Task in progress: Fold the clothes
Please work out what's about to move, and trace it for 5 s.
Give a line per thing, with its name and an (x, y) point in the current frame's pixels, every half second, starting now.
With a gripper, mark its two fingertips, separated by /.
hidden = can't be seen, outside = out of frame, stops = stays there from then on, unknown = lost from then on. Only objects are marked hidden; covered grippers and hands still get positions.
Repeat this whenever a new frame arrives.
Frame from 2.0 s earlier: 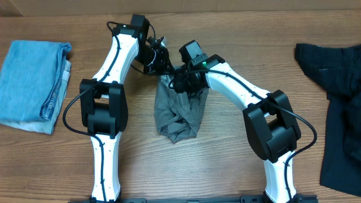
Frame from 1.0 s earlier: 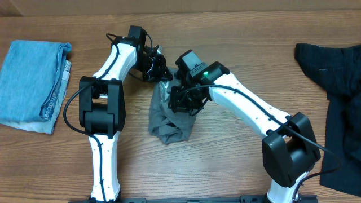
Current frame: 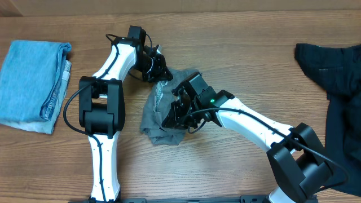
robot's left gripper: (171, 77)/(172, 77) (171, 77)/(172, 76) (171, 77)/(172, 77) (170, 78)/(172, 77) (169, 78)/(171, 78) (169, 78)/(171, 77) (169, 78)/(171, 77) (167, 77)/(169, 76) (157, 54)/(158, 54) (144, 72)/(160, 66) (143, 73)/(162, 66)
robot's right gripper: (164, 126)/(164, 126) (148, 120)/(148, 120) (136, 124)/(136, 124) (123, 120)/(123, 120) (194, 85)/(194, 85) (175, 104)/(175, 104) (155, 124)/(155, 124) (154, 126)/(154, 126) (150, 121)/(152, 120) (184, 82)/(184, 82) (165, 93)/(173, 94)

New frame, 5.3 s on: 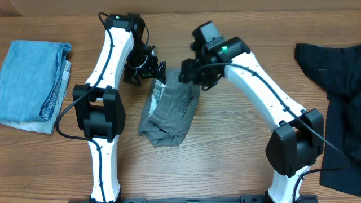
grey shorts: (169, 107) (170, 107) (170, 108) (174, 110) (156, 77) (106, 63) (50, 56) (38, 71) (34, 77) (34, 79) (41, 82)
robot's left gripper: (141, 85)/(165, 83) (153, 100)/(174, 96) (147, 97)/(171, 98) (159, 104)/(172, 104) (157, 75)/(157, 75) (69, 45)/(70, 44) (25, 50)/(25, 49) (21, 80)/(21, 79) (8, 104)/(17, 79) (22, 43)/(22, 43) (48, 78)/(48, 78)
robot's right gripper: (181, 80)/(196, 82) (194, 82)/(194, 82) (194, 86)/(194, 86) (193, 86)/(193, 86) (211, 40)/(237, 43) (222, 47)/(249, 50) (223, 61)/(249, 63) (223, 64)/(249, 67) (223, 63)/(248, 65) (226, 61)/(256, 63) (227, 61)/(257, 63)

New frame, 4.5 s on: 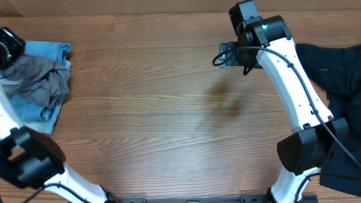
grey shorts: (34, 79) (41, 82) (37, 83) (35, 83) stops
robot's left gripper: (22, 43)/(22, 43) (48, 78)/(48, 78) (35, 75)/(35, 75) (1, 73)/(1, 73) outside (73, 28)/(82, 10) (59, 32)/(75, 11) stops
robot's right gripper: (226, 61)/(256, 63) (227, 61)/(257, 63) (227, 61)/(257, 63) (227, 61)/(257, 63) (227, 61)/(257, 63) (227, 61)/(257, 63) (227, 61)/(257, 63) (227, 61)/(257, 63) (227, 61)/(257, 63) (276, 42)/(320, 47) (295, 133)/(330, 137)

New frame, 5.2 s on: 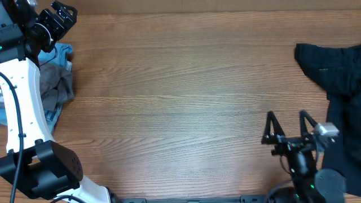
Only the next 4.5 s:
robot's left gripper: (58, 32)/(75, 11) (58, 32)/(74, 11) (58, 32)/(74, 11) (65, 31)/(87, 11) (74, 112)/(106, 100) (93, 111)/(119, 105) (90, 120)/(115, 113) (89, 122)/(118, 118) stops
robot's right gripper: (270, 111)/(300, 111) (256, 112)/(281, 111) stops

